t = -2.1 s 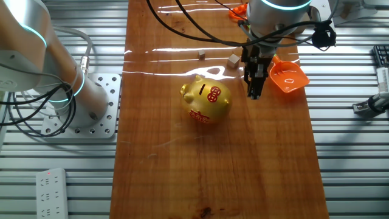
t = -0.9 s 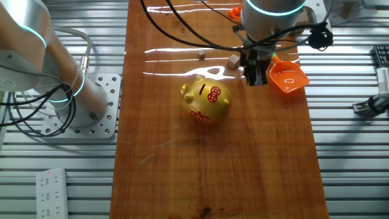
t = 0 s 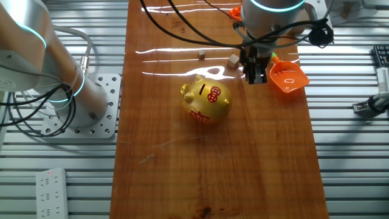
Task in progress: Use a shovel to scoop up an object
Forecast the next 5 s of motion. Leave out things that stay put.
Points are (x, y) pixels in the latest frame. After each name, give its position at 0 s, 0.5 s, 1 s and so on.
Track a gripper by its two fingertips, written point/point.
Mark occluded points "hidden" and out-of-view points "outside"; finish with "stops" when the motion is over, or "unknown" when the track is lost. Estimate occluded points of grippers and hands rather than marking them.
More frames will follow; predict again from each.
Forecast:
gripper: (249, 78)/(249, 78) (249, 77)/(249, 77) (248, 77)/(248, 77) (250, 75)/(250, 75) (262, 51)/(262, 51) (260, 33)/(260, 33) (264, 20)/(264, 20) (267, 21)/(267, 21) (268, 28)/(268, 28) (268, 34)/(268, 34) (268, 38)/(268, 38)

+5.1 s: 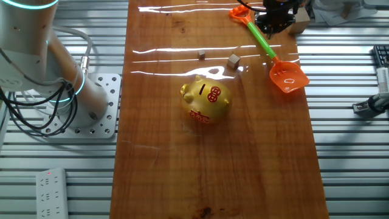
gripper: (268, 38)/(268, 38) (268, 40)/(268, 40) (268, 41)/(268, 41) (262, 44)/(272, 42) (261, 46)/(272, 43) (261, 46)/(272, 44) (261, 48)/(272, 46) (260, 51)/(271, 48) (260, 51)/(271, 49) stops

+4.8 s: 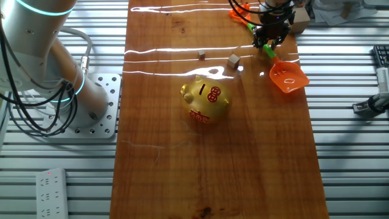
orange toy shovel with green handle: (272, 53) (269, 54) (269, 49) (270, 40) (267, 38) (265, 37) stops
gripper: (260, 51)/(271, 49) (264, 51)/(268, 50) (265, 47)/(269, 47) (266, 35)/(270, 34) (266, 29)/(270, 29) (265, 25)/(270, 26) stops

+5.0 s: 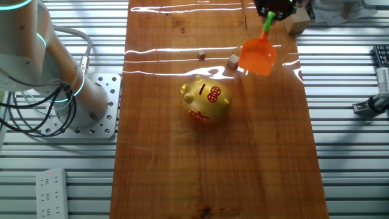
orange toy shovel with green handle: (264, 35) (256, 30) (246, 23) (242, 20) (241, 19) (241, 20) stops
gripper: (265, 22)/(269, 23) (261, 10)/(265, 11) (255, 1)/(259, 3) outside outside outside outside outside/(255, 0) stops

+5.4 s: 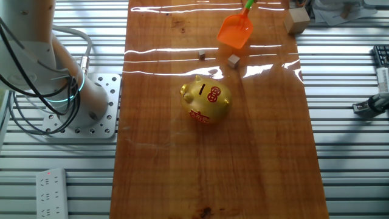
orange toy shovel with green handle: (240, 23) (241, 23) (245, 23) (244, 23) (243, 21) (244, 22) (246, 22) (249, 22) (251, 23) stops

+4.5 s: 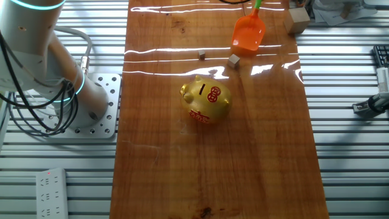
orange toy shovel with green handle: (252, 24) (252, 25) (251, 26) (250, 28) (249, 29) (248, 29) (247, 29) (247, 31) (245, 31) (244, 32) (243, 34)
gripper: outside outside/(260, 0) outside/(260, 1) (254, 3)/(258, 5) (253, 5)/(257, 6) (252, 6)/(256, 7) (252, 6)/(256, 7) (251, 7)/(255, 8) (250, 7)/(254, 8) stops

